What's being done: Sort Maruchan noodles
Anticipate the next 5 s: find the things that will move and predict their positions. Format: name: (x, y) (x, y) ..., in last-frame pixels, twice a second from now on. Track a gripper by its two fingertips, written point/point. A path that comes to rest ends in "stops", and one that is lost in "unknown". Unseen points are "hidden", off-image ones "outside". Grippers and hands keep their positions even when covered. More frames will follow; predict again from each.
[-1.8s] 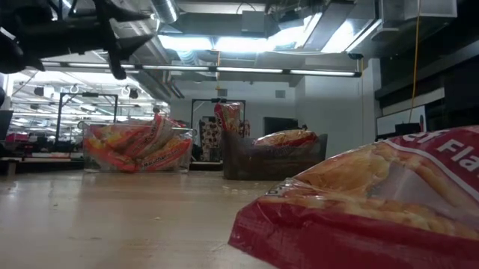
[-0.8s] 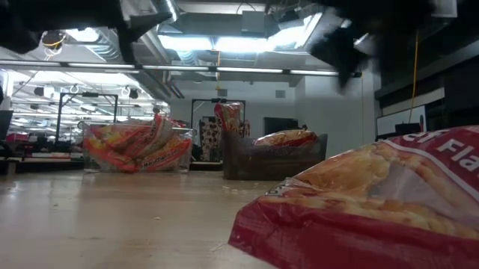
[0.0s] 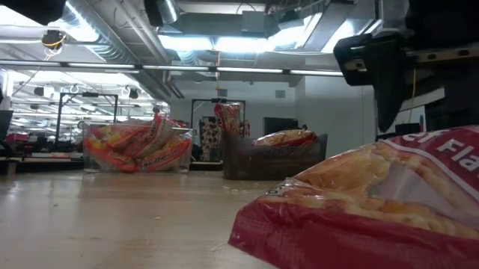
dark red beef ramen packet: (408, 205) (408, 205) (408, 205) (408, 205) (408, 205) (390, 205) (385, 205) (388, 211) (349, 190) (311, 161) (300, 102)
robot's right gripper: (471, 134)/(387, 130) (445, 110)/(366, 105) (463, 9)/(346, 17) (462, 70)/(332, 63) outside/(330, 64) outside/(325, 139) outside/(378, 16) outside/(360, 192) (358, 222)/(294, 181) (308, 180)/(291, 169) (284, 113)/(277, 110)

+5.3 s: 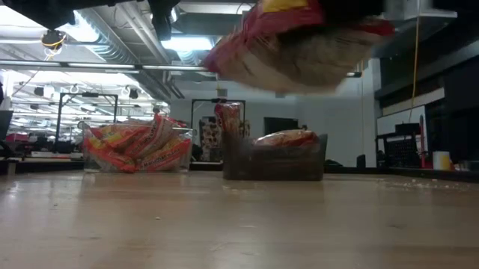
dark red beef ramen packet: (298, 42) (283, 13) (282, 9) (281, 5) (280, 2) (266, 1) (255, 0) (245, 2) (241, 1) (240, 5) (238, 30)
robot's left gripper: outside outside outside outside (220, 7)/outside (219, 1)/outside outside outside outside outside (219, 6)/(219, 2)
robot's right gripper: (274, 44)/(271, 42) (260, 9)/(259, 8) outside outside outside outside outside outside outside outside (243, 2)/outside

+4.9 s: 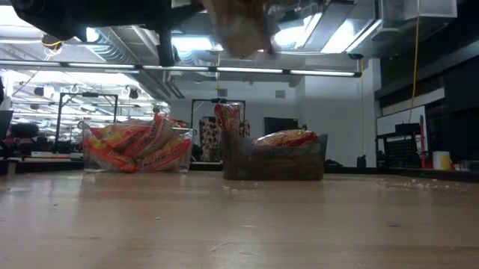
dark red beef ramen packet: (239, 21) (233, 67) (242, 97) (255, 123) (261, 129) stops
robot's left gripper: outside (220, 40)/(221, 37) (276, 54)/(276, 51) (251, 118)/(253, 115) (252, 118)/(259, 107) (236, 96)/(241, 82) outside outside (143, 17)/(131, 0) (144, 21)/(132, 4) (150, 30)/(139, 13)
robot's right gripper: outside (276, 13)/outside (303, 32)/(293, 23) (326, 44)/(309, 40) (340, 43)/(318, 46) (335, 37)/(313, 41) outside outside outside/(408, 14) (389, 32)/(378, 54) (380, 53)/(367, 77)

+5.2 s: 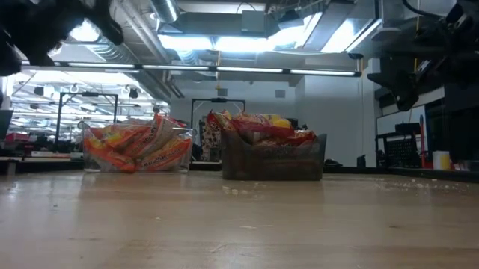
robot's left gripper: outside (137, 31)/(132, 16) (135, 38)/(130, 23) (110, 10)/outside (125, 51)/(117, 38) (128, 57)/(121, 44) stops
robot's right gripper: (383, 54)/(369, 78) (379, 56)/(367, 80) (379, 58)/(366, 80) (376, 64)/(365, 84) (377, 69)/(365, 89) (365, 82)/(361, 97) stops

